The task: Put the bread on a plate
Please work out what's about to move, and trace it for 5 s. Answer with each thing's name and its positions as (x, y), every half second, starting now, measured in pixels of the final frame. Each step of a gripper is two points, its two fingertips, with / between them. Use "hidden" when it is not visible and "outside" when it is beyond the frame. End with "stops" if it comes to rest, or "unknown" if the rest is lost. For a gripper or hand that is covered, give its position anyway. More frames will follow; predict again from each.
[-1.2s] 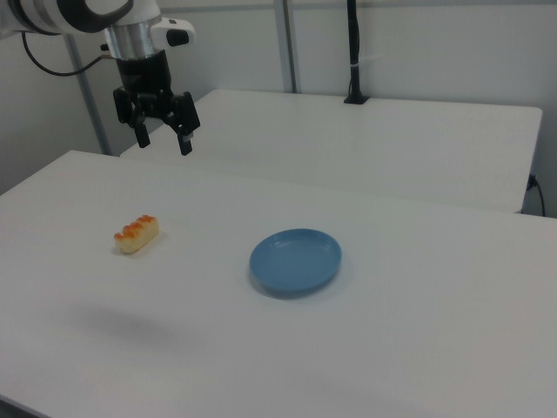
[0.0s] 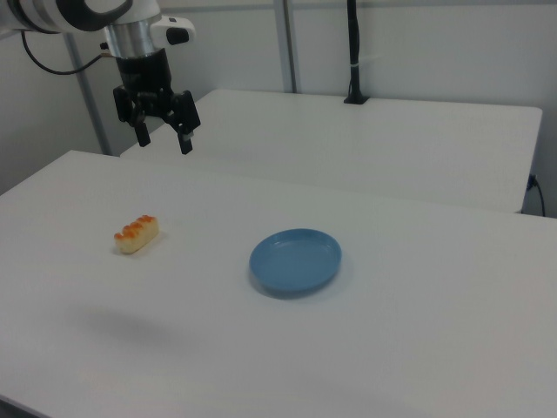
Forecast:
toasted bread roll: (137, 234) (137, 234) (137, 234) (137, 234) (137, 234) (137, 234) (138, 234) (148, 228) (158, 223) (213, 233) (274, 245)
gripper: (188, 152)/(150, 146) (186, 152)/(148, 146) (182, 154)/(144, 148) (176, 167)/(140, 161) (165, 189)/(133, 183) (155, 224)/(127, 218) (150, 233)/(124, 226) (146, 238)/(128, 233) (157, 228)/(146, 226) (257, 223)/(242, 223) (294, 247)/(277, 246)

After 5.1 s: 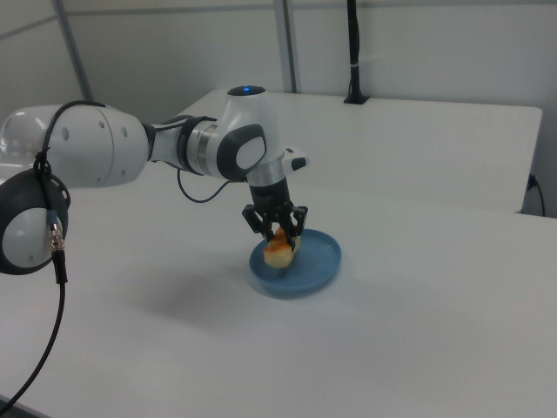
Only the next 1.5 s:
gripper: (294, 249)/(276, 248) (304, 234)/(267, 233) (221, 173)/(186, 168) (177, 149)/(141, 145)

